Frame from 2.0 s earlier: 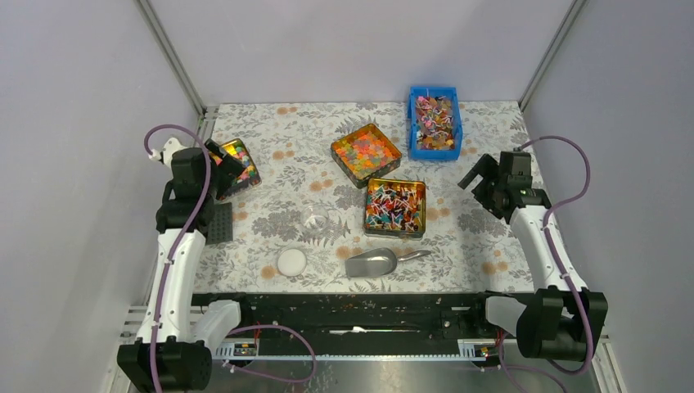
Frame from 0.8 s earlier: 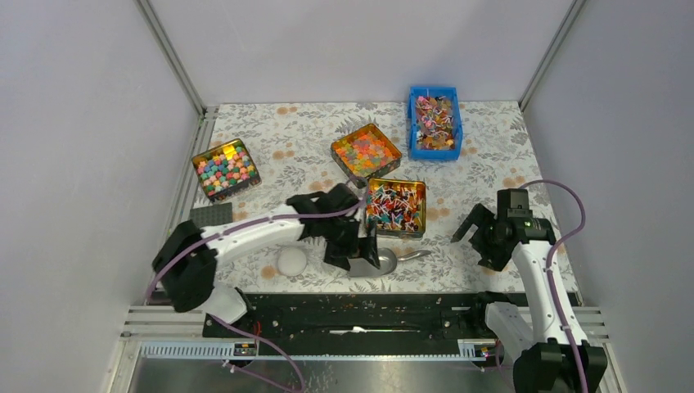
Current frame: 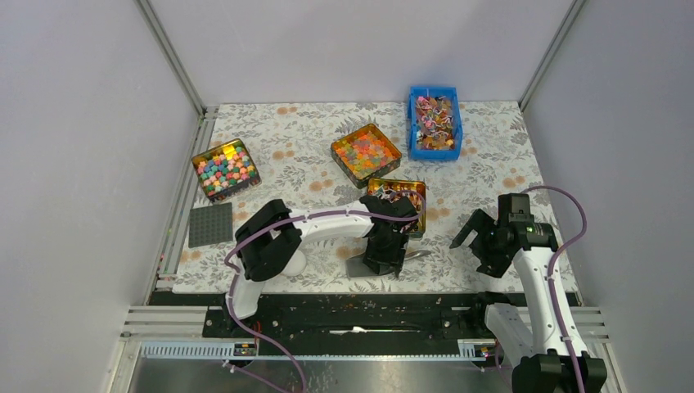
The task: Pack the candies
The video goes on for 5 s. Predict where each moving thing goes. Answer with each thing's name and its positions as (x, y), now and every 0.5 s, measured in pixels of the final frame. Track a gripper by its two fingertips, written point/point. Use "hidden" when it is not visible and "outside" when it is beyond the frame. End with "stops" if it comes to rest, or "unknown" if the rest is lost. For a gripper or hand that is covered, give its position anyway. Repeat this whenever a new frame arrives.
metal scoop: (382, 262) (376, 264) (365, 250) (336, 231) (311, 218) (309, 217) (322, 221) (326, 225) (328, 227) stops
robot's left gripper: (380, 272)/(397, 275) (390, 269)/(394, 270) (384, 258)/(385, 258) (343, 237)/(344, 238) (314, 223)/(315, 223) (314, 223)/(315, 224) (330, 232)/(331, 233) (336, 235)/(337, 235) (340, 235)/(341, 235) stops
robot's right gripper: (451, 246)/(477, 268) (447, 245)/(472, 267) (443, 240)/(468, 261) (445, 216)/(473, 230) (407, 194)/(433, 186) (390, 183)/(406, 155) (389, 219)/(395, 181) (360, 239)/(360, 207) (352, 233)/(353, 209) (353, 228)/(353, 212) (350, 230)/(350, 222)

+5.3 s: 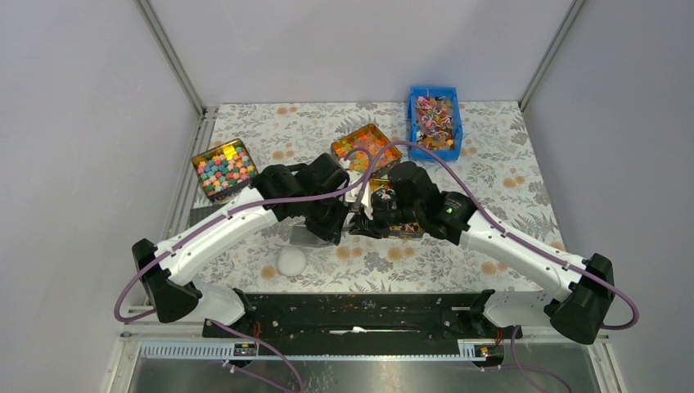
metal scoop: (326, 232) (334, 229) (347, 221) (364, 214) (383, 213) (404, 215) (419, 217) (412, 215) (409, 203) (406, 201) (403, 199)
robot's left gripper: (338, 241)/(339, 242) (325, 230)/(345, 236) (293, 203)/(321, 205) (308, 203)/(332, 202) (318, 200)/(339, 196) (334, 200)/(354, 195) (362, 202)/(377, 198) (375, 203)/(388, 200) (375, 214)/(388, 211) (375, 199)/(386, 194) (376, 211)/(386, 208)
robot's right gripper: (349, 232)/(349, 224) (348, 232)/(350, 224) (356, 222)/(360, 216) (365, 219)/(370, 213) (376, 218)/(382, 213) (412, 212)/(418, 210) (423, 221)/(430, 219) (413, 216)/(420, 214) (409, 207)/(415, 205) (404, 209)/(410, 206) (401, 198)/(407, 196)

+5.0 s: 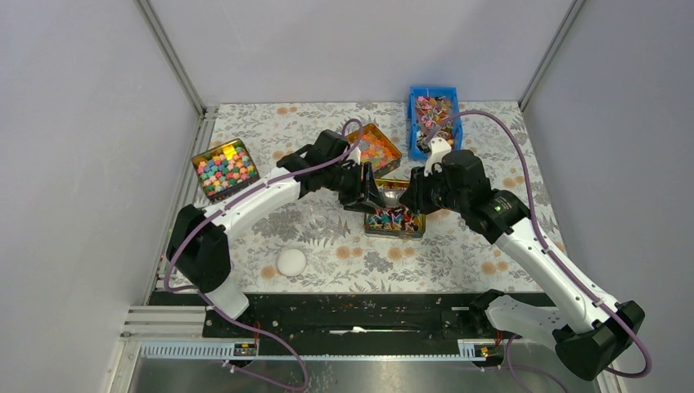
metal scoop: (403, 199) (407, 203) (416, 211) (419, 217) (410, 229) (402, 236) (399, 235) (395, 235) (391, 232) (386, 229) (383, 226)
gold tin of lollipops: (395, 207) (395, 207) (395, 207) (395, 212) (386, 220) (380, 225) (380, 225) (379, 224) stops
robot's left gripper: (376, 211)/(386, 208) (367, 207)/(379, 204) (359, 216)/(371, 213) (364, 227)/(366, 227) (349, 235)/(351, 235) (343, 233)/(353, 234) (345, 235)/(352, 235) stops
robot's right gripper: (401, 198)/(407, 196) (407, 206)/(413, 203) (419, 213)/(426, 210) (421, 220)/(427, 216) (414, 227)/(419, 223) (406, 239)/(411, 235) (405, 240)/(410, 236) (403, 246)/(408, 243) (402, 247)/(408, 244) (399, 249)/(404, 246) (395, 247)/(401, 244)

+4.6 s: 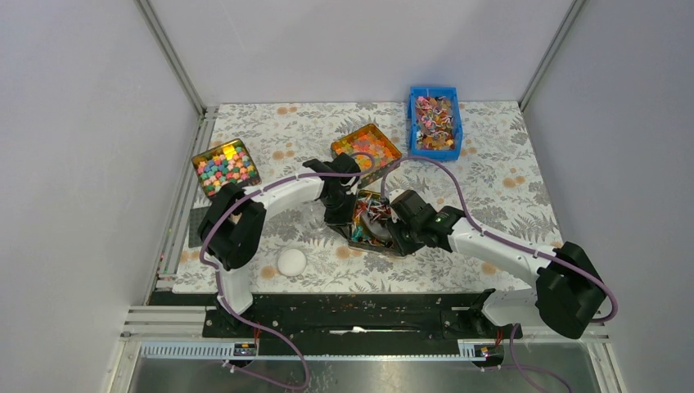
metal scoop: (385, 228) (383, 226) (381, 224) (377, 220) (372, 213) (373, 217) (380, 221) (387, 221) (393, 222) stops
gold tin of lollipops: (378, 223) (376, 218) (375, 215) (374, 211) (373, 208) (374, 212) stops
robot's left gripper: (349, 237)/(350, 237) (347, 234)/(349, 234) (347, 232)/(348, 232) (346, 231)/(347, 231) (345, 229)/(346, 229) (344, 231)/(345, 231) (344, 232)/(348, 232) (344, 218)/(352, 218) (339, 208)/(347, 206) (331, 205)/(340, 204) (309, 201)/(324, 198)
robot's right gripper: (397, 249)/(403, 245) (394, 244)/(399, 241) (391, 239)/(397, 236) (390, 233)/(396, 230) (387, 227)/(393, 223) (386, 231)/(391, 226) (391, 234)/(396, 229) (392, 232)/(398, 227) (398, 235)/(404, 231) stops

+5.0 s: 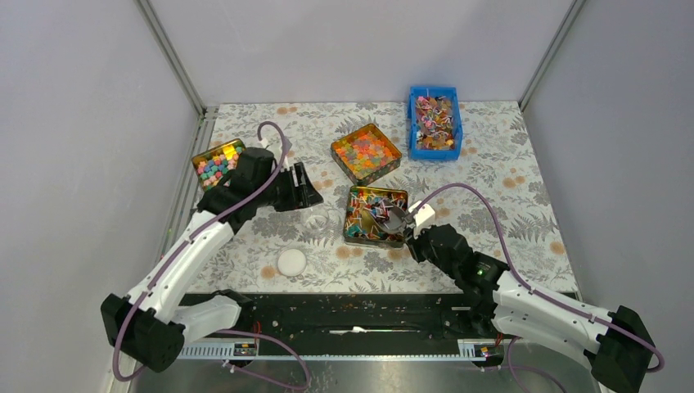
metal scoop: (398, 224) (399, 225) (401, 226) (402, 227) (399, 229) (391, 225) (380, 222) (367, 219) (355, 215) (354, 220) (351, 221)
robot's left gripper: (305, 201)/(321, 198) (285, 198)/(309, 194) (272, 195)/(301, 190) (273, 196)/(303, 191) stops
robot's right gripper: (403, 236)/(409, 232) (404, 238)/(410, 234) (406, 240)/(412, 235) (408, 242)/(413, 237) (403, 241)/(408, 236) (397, 236)/(402, 230) (388, 234)/(392, 229) (376, 231)/(380, 225) (367, 225)/(371, 219) stops

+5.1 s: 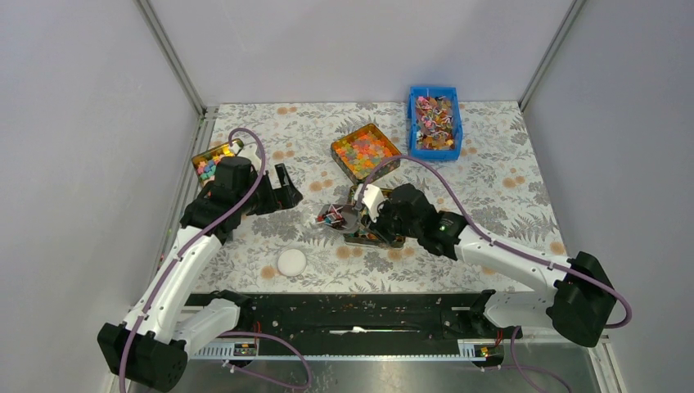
metal scoop: (350, 220) (349, 217) (349, 216) (347, 216) (346, 214) (348, 217) (366, 214) (393, 207) (395, 213) (390, 217) (390, 223)
robot's left gripper: (271, 202)/(301, 195) (271, 203)/(300, 197) (271, 203)/(300, 197) (270, 203)/(299, 197) (269, 203)/(299, 196) (271, 203)/(301, 198) (288, 202)/(315, 201) (307, 200)/(330, 198) (330, 197)/(350, 199) (334, 200)/(351, 200) (340, 206)/(352, 205)
robot's right gripper: (365, 228)/(368, 222) (365, 225)/(368, 218) (367, 225)/(369, 218) (364, 223)/(366, 216) (364, 219)/(366, 212) (362, 220)/(365, 213) (375, 227)/(378, 220) (404, 220)/(409, 216) (409, 230)/(415, 225) (398, 224)/(403, 219) (397, 229)/(402, 224)

